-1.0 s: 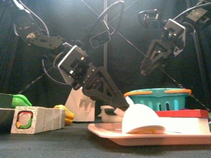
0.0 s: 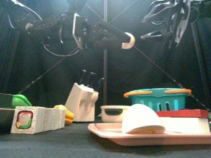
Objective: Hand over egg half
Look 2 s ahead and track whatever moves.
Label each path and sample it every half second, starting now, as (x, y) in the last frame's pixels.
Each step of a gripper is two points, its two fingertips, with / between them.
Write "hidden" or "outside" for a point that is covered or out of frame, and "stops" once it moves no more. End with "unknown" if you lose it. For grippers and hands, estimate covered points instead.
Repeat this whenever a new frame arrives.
white egg half: (129, 41) (130, 37) (133, 35) (133, 37) (133, 38)
left gripper: (131, 39)/(130, 41) (133, 36)/(132, 38) (136, 34)/(135, 36) (136, 36)/(135, 38) (136, 37)/(135, 39)
right gripper: (141, 38)/(141, 22) (135, 48)/(135, 23) (128, 52)/(127, 27) (127, 46)/(126, 27) (127, 44)/(126, 29)

